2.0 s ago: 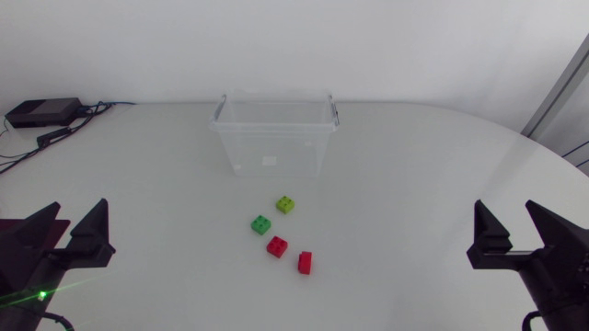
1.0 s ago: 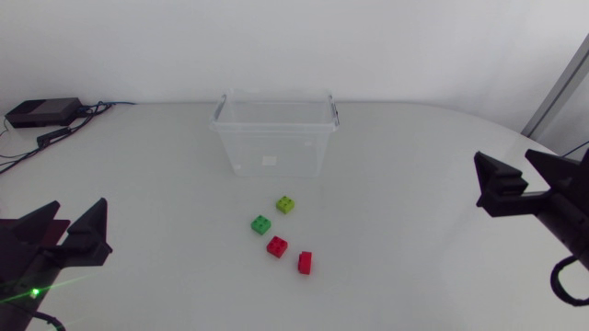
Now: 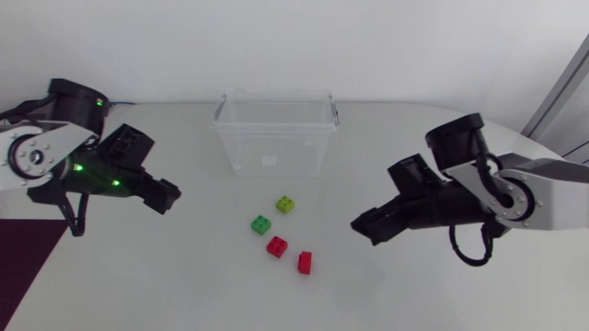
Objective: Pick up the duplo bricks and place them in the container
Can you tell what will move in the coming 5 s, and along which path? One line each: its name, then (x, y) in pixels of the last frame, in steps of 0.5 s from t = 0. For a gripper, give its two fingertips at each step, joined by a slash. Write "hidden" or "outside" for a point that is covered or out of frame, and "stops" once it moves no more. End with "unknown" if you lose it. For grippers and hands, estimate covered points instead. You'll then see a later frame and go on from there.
red duplo brick: (305, 263) (305, 263) (305, 263) (306, 265) (307, 267) (352, 199) (369, 182) (345, 125) (314, 99) (307, 99) (303, 117)
green duplo brick: (260, 224) (260, 224) (260, 224) (260, 224) (260, 224) (260, 224) hidden hidden (238, 173) (233, 130) (240, 124)
robot's left gripper: (153, 183)/(182, 200) (217, 198)/(231, 227) (228, 197)/(240, 226) (228, 197)/(239, 226) (226, 199)/(238, 228) (236, 220)/(251, 245) (252, 217)/(271, 238) (256, 227)/(265, 236) (237, 186)/(246, 194) (222, 139)/(233, 145) (242, 97)/(253, 102)
robot's right gripper: (351, 230)/(380, 216) (332, 270)/(352, 234) (308, 287)/(320, 247) (302, 284)/(309, 255) (306, 278)/(310, 264) (348, 214)/(354, 200) (362, 197)/(370, 183) (346, 139)/(355, 126) (306, 110)/(315, 101) (302, 107)/(311, 100) (300, 110)/(324, 93)

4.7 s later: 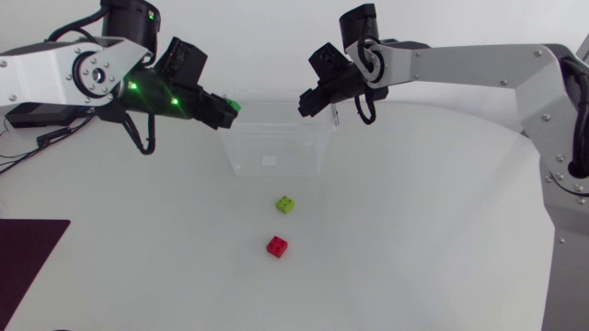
red duplo brick: (306, 101) (301, 128) (297, 150) (297, 150) (297, 150) hidden (297, 150) stops
green duplo brick: (230, 109) (247, 134) (260, 154) (260, 154) (260, 154) (260, 154) (260, 154) (260, 154) (260, 154) hidden hidden
lime duplo brick: (285, 204) (285, 204) (285, 204) (285, 204) (285, 204) (285, 204) (287, 205) (291, 207) (296, 209) (312, 203) (336, 193)
robot's left gripper: (227, 113)/(238, 119) (249, 98)/(260, 103) (243, 96)/(267, 105) (214, 72)/(247, 84) (211, 142)/(241, 160) (218, 182)/(245, 203) (227, 203)/(253, 226) (230, 213)/(254, 237) (236, 223)/(260, 249) (253, 226)/(277, 253) (263, 234)/(286, 260)
robot's right gripper: (299, 108)/(314, 97) (303, 109)/(330, 88) (291, 191)/(315, 161) (288, 220)/(310, 192) (278, 210)/(299, 186) (278, 213)/(298, 192) (280, 210)/(295, 194) (282, 214)/(295, 201) (285, 213)/(292, 206) (316, 204)/(324, 197) (336, 205)/(345, 197)

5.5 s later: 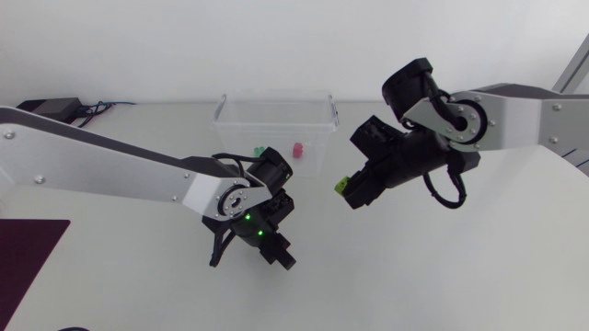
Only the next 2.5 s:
green duplo brick: (260, 154) (260, 154) (260, 154) (260, 154) (260, 154) (272, 153)
lime duplo brick: (344, 187) (329, 153) (314, 120) (304, 151) (301, 166) (301, 166)
red duplo brick: hidden hidden (228, 151) (232, 112) (243, 98) (249, 145)
robot's left gripper: (268, 247)/(278, 257) (251, 219)/(261, 228) (224, 179)/(236, 188) (225, 112)/(238, 118) (240, 103)/(251, 108) (232, 100)/(258, 111)
robot's right gripper: (344, 199)/(353, 190) (324, 139)/(334, 132) (307, 115)/(317, 110) (303, 114)/(328, 101) (322, 110)/(354, 92) (353, 138)/(390, 115)

